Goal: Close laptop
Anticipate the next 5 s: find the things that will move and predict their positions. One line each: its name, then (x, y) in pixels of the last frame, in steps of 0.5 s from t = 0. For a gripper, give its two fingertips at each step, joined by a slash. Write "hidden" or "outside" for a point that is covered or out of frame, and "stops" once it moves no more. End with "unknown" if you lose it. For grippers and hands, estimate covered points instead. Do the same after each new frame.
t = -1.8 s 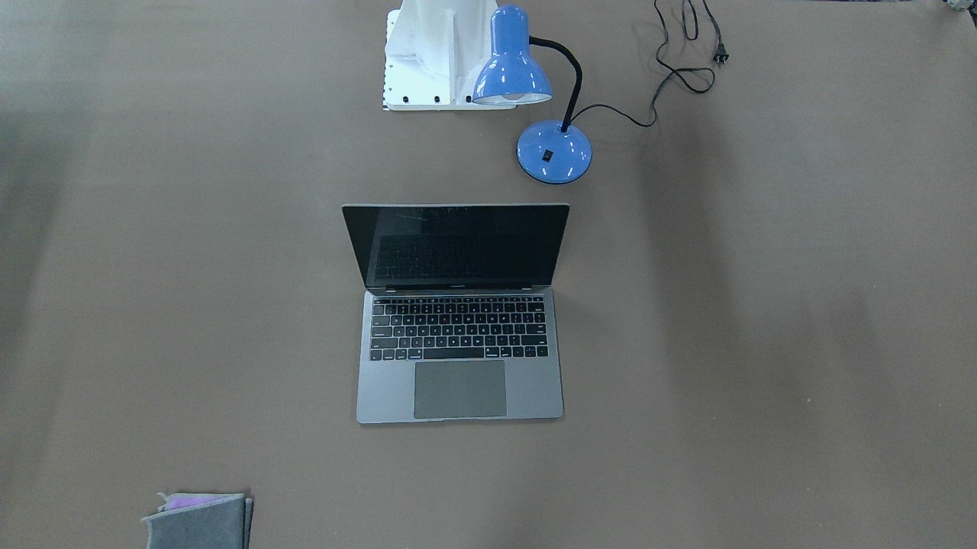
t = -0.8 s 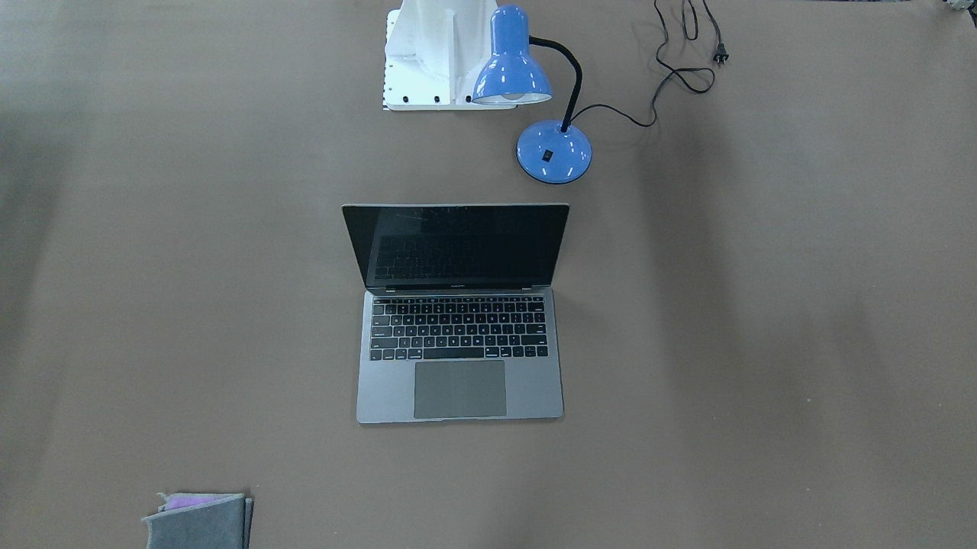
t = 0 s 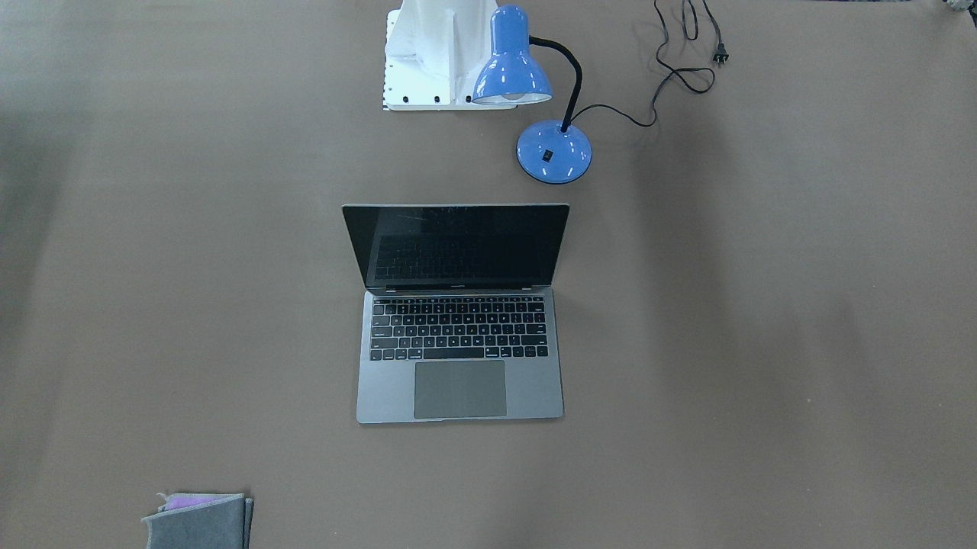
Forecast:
gray laptop: (458, 311) (458, 311) (458, 311) (458, 311) (458, 311) (458, 311) (458, 312) (458, 312) (458, 317) (458, 326) (459, 337)
robot's left gripper: outside outside/(974, 154) (883, 152)/(838, 146) (712, 141)/(697, 139) (608, 163)/(608, 163) (578, 182)/(578, 182) (559, 190)/(559, 190) (548, 201)/(548, 201) (545, 216)/(545, 216) (546, 236)/(546, 236) (531, 262)/(531, 262)
robot's right gripper: outside outside (21, 207)/outside (153, 149)/(132, 156) (264, 147)/(264, 147) (328, 160)/(328, 160) (354, 176)/(354, 176) (361, 188)/(361, 188) (362, 199)/(362, 199) (371, 220)/(371, 220) (375, 264)/(375, 264)

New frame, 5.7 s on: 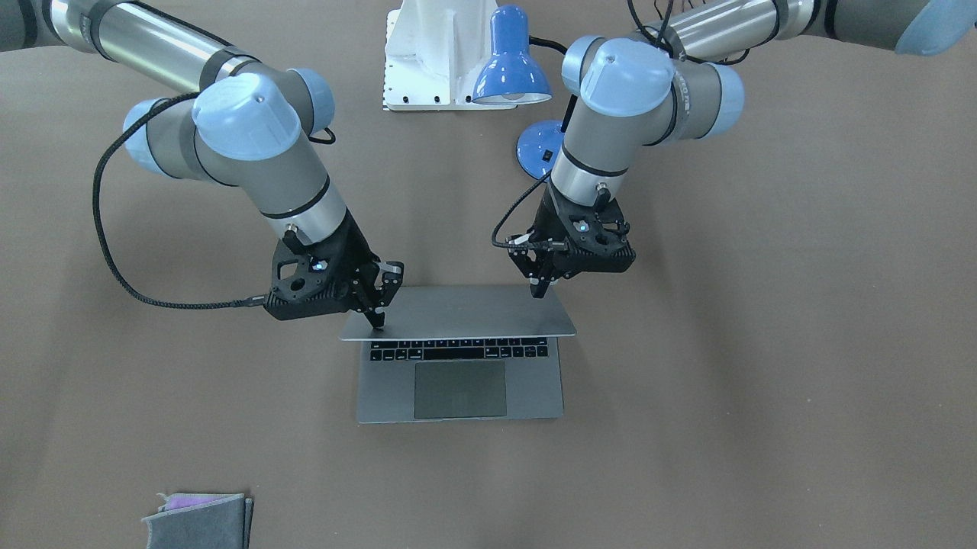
robot's left gripper: (535, 318)/(535, 318) (538, 362)/(538, 362) (537, 375)/(537, 375) (558, 355)/(558, 355) (746, 269)/(746, 269) (921, 188)/(921, 188) (967, 161)/(967, 161) outside/(971, 156) outside/(959, 149) outside/(975, 154) outside
robot's right gripper: (384, 342)/(384, 342) (387, 373)/(387, 373) (391, 375)/(391, 375) (362, 371)/(362, 371) (135, 338)/(135, 338) outside outside outside outside outside outside

